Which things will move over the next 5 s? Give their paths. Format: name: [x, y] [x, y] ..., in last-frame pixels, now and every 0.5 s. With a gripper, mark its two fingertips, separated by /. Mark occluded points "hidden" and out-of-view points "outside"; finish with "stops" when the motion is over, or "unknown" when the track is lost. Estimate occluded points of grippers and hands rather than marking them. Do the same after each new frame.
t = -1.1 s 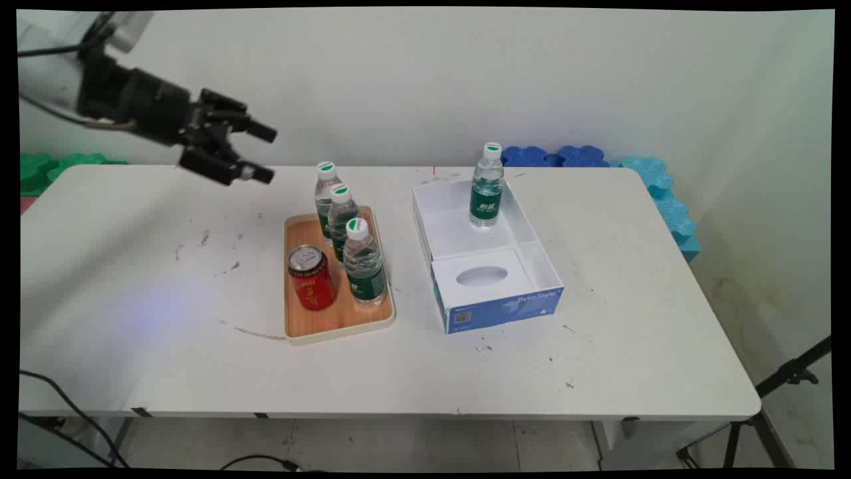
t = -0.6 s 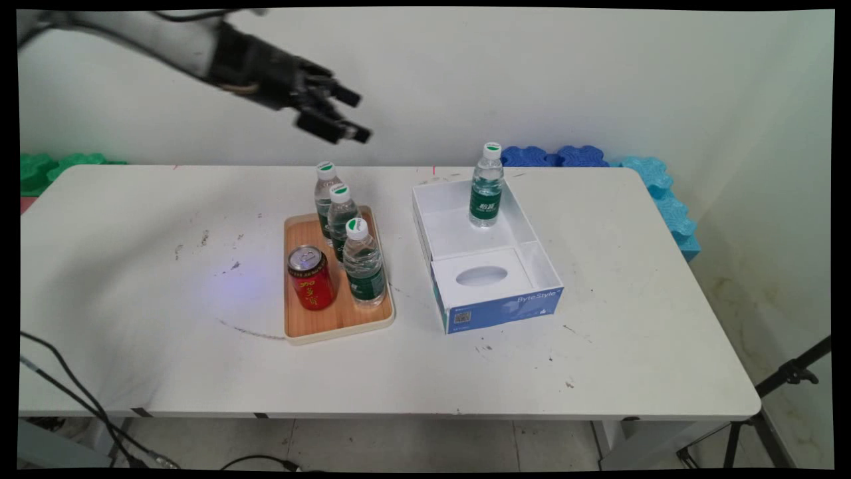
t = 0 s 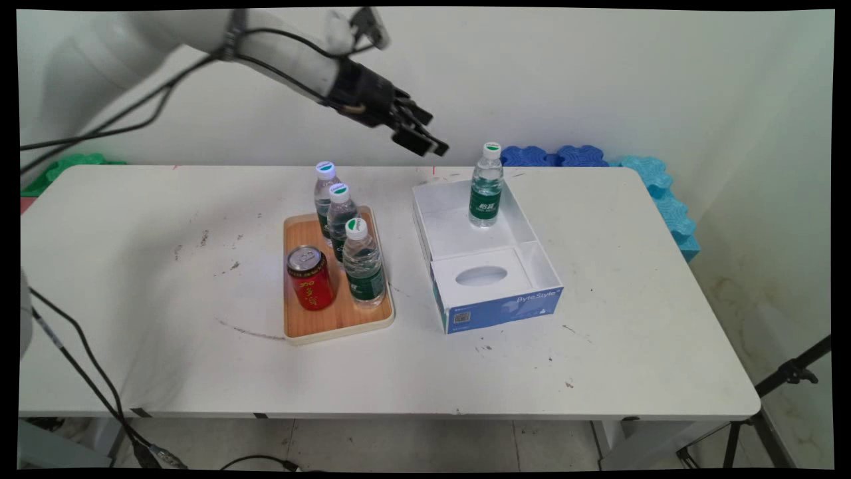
water bottle with green label: [487, 189] [487, 189] [487, 189] [488, 189] [492, 186] [492, 176] [470, 144] [402, 132] [317, 154] [280, 164] [273, 175]
black robot gripper: [445, 149]/[431, 118] [475, 173]/[459, 146] [490, 191]/[475, 165] [493, 199]/[481, 174] [494, 198]/[484, 176] [494, 188]/[486, 169] [471, 157]/[464, 133] [401, 146]/[396, 117] [311, 170]/[312, 139] [273, 182]/[276, 151] [266, 192]/[269, 162]

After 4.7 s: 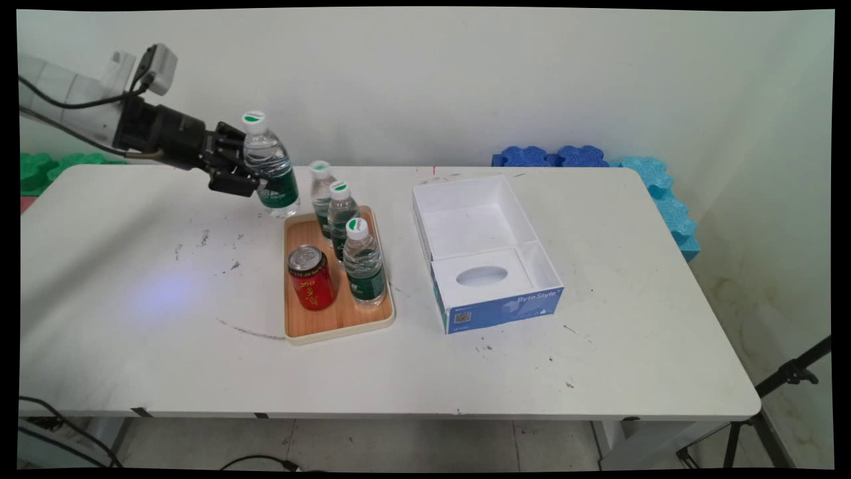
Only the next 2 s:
water bottle with green label: [271, 168] [274, 179] [286, 198] [298, 217] [303, 226]
black robot gripper: [265, 185]/[267, 154] [267, 195]/[270, 166] [281, 214]/[283, 185] [295, 233]/[296, 205] [302, 241]/[302, 214]

